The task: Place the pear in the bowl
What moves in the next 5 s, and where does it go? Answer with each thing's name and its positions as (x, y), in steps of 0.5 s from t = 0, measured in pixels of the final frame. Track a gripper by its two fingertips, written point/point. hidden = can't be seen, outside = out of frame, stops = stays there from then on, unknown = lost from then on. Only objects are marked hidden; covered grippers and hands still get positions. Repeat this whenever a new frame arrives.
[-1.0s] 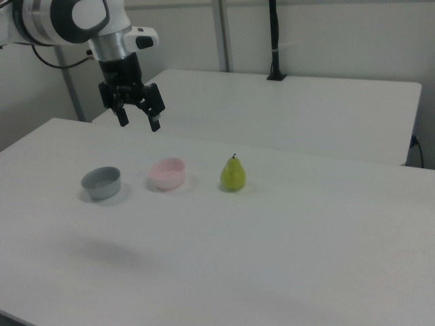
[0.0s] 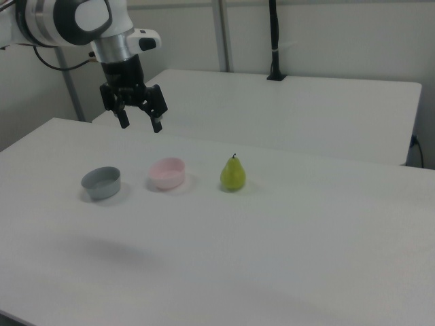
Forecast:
green pear: (233, 175) (233, 175) (233, 175) (233, 175) (232, 170) (229, 160) (227, 150) (205, 143) (176, 137) (156, 136) (159, 148)
gripper: (158, 131)/(128, 127) (185, 134)/(156, 130) (217, 153)/(190, 149) (237, 166)/(212, 163) (244, 174)/(221, 171) (244, 174)/(226, 171) (240, 156)/(223, 153) (216, 133)/(198, 130) (177, 128)/(160, 124) (166, 139)/(150, 135) (170, 156)/(155, 153)

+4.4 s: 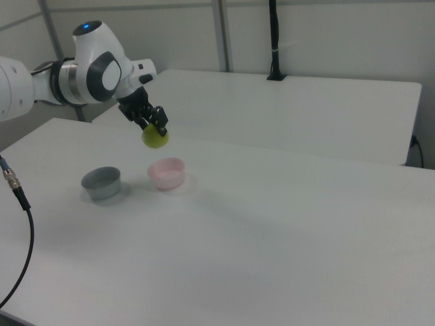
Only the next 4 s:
green pear: (155, 132) (158, 145) (161, 157) (164, 168) stops
gripper: (164, 134)/(148, 130) (169, 154)/(154, 150) (172, 161)/(157, 158) (172, 165)/(157, 162) (173, 165)/(155, 161) (174, 158)/(155, 154) (168, 143)/(147, 138) (159, 136)/(135, 130) (153, 131)/(125, 126)

